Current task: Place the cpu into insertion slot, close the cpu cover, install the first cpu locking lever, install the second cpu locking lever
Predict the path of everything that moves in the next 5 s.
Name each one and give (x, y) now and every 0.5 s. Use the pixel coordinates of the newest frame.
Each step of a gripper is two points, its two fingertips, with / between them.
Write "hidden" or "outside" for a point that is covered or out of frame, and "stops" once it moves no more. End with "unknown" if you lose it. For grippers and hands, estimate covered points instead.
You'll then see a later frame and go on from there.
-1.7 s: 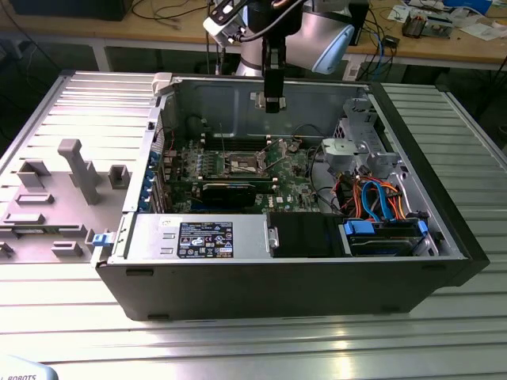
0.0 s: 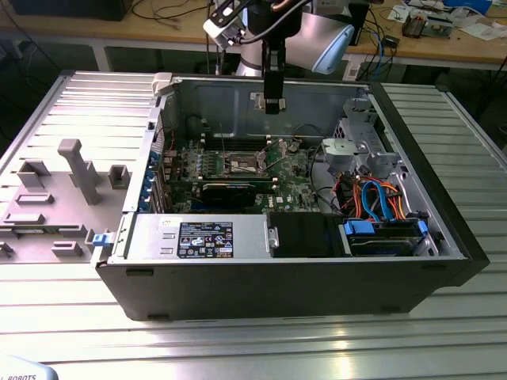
silver CPU chip: (268, 101) (268, 101) (268, 101) (267, 102) (266, 102) (266, 103) (266, 104) (265, 104) (264, 106) (263, 108) (262, 110)
gripper: (271, 112)/(271, 97) (271, 112)/(271, 97) (271, 113)/(271, 98) (271, 113)/(271, 98) (270, 113)/(270, 98) (269, 115)/(269, 100) (268, 116)/(268, 101) (267, 116)/(267, 101) (266, 117)/(266, 101) (265, 119)/(265, 104) (265, 121)/(263, 106)

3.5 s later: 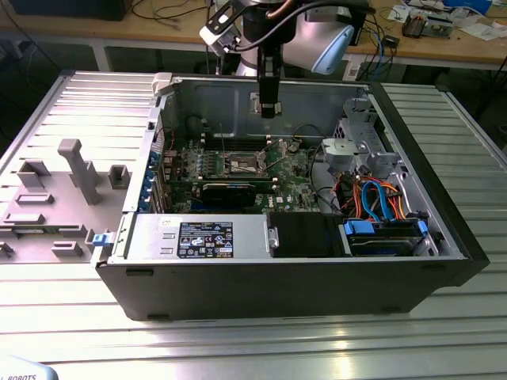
silver CPU chip: (265, 104) (264, 106) (263, 108) (262, 110) (260, 111) (258, 111) (256, 111) (254, 111) (252, 111) stops
gripper: (267, 116)/(267, 101) (266, 117)/(266, 101) (265, 119)/(265, 104) (265, 121)/(263, 106) (263, 122)/(261, 106) (263, 122)/(261, 106) (261, 122)/(260, 106) (257, 122)/(256, 106) (254, 122)/(252, 107) stops

